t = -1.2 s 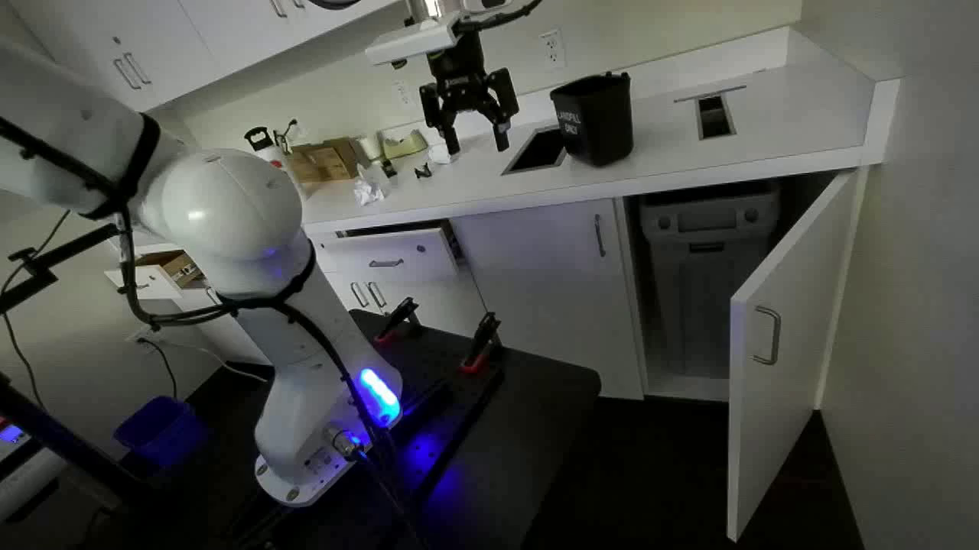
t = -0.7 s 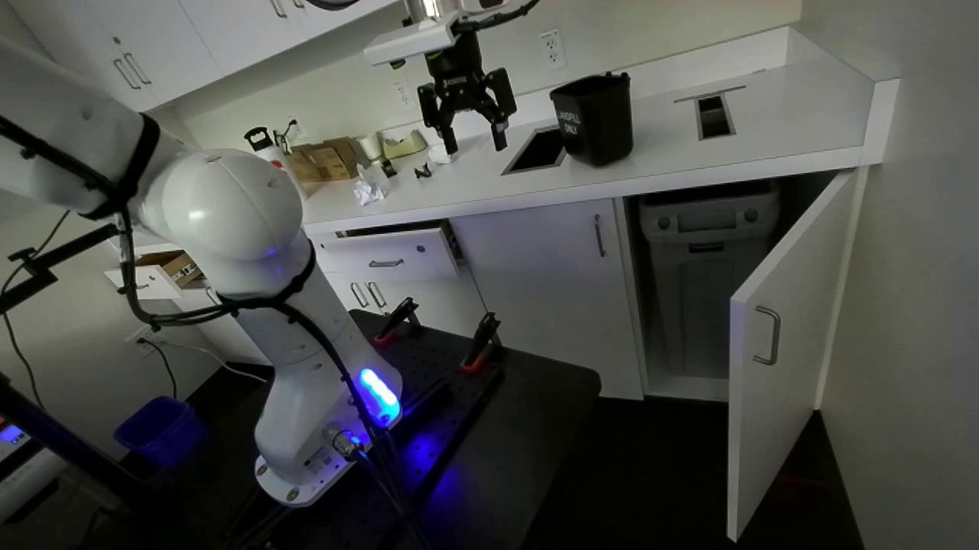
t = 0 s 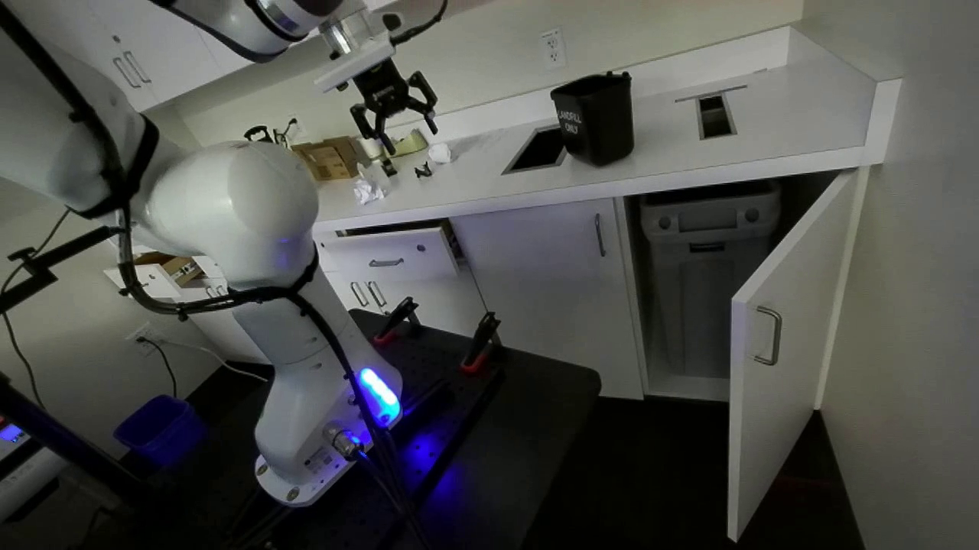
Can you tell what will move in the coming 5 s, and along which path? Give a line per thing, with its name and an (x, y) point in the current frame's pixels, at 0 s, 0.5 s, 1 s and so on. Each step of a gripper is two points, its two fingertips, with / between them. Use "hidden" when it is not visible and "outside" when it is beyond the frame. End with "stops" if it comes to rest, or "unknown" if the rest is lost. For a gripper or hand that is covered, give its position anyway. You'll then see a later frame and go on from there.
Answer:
crumpled white paper: (372, 185) (372, 185) (372, 185) (372, 185) (372, 185) (372, 185) (372, 185) (373, 186) (375, 166) (380, 127) (392, 93)
gripper: (433, 134)/(395, 153) (405, 135)/(370, 155) (403, 129)/(369, 148) (394, 128)/(364, 144) (393, 145)/(365, 158) (378, 162)/(350, 172) (378, 173)/(356, 181) (373, 180)/(366, 183) (371, 179)/(371, 179) (357, 135)/(356, 135) (395, 70)/(395, 71)

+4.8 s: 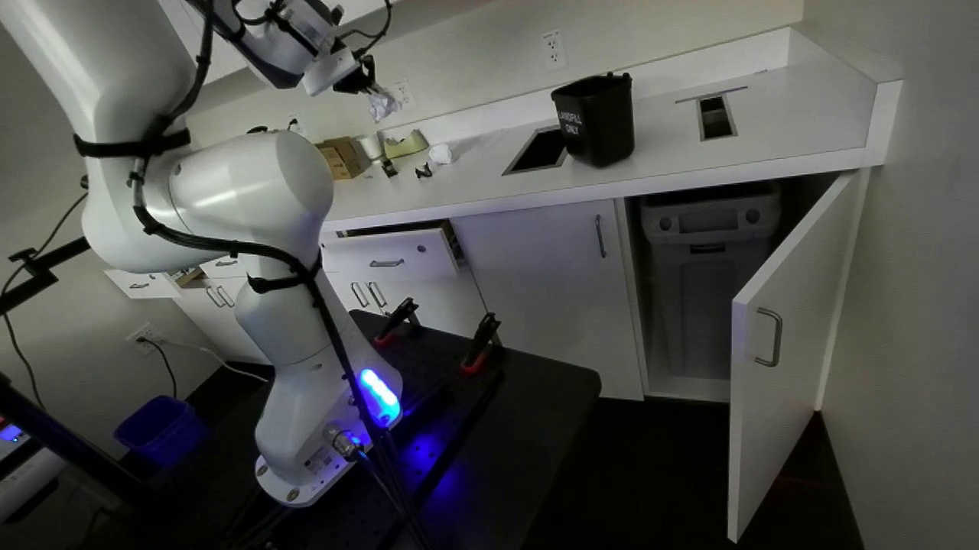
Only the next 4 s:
crumpled white paper: (382, 104) (405, 78) (436, 52) (486, 24) (531, 21) (560, 38) (569, 55) hidden hidden
gripper: (376, 94)/(375, 94) (407, 55)/(407, 56) (421, 48)/(420, 48) (487, 2)/(487, 2) (534, 5)/(534, 5) (563, 21)/(563, 21) (573, 42)/(573, 42) (584, 56)/(574, 53) (590, 56)/(566, 49)

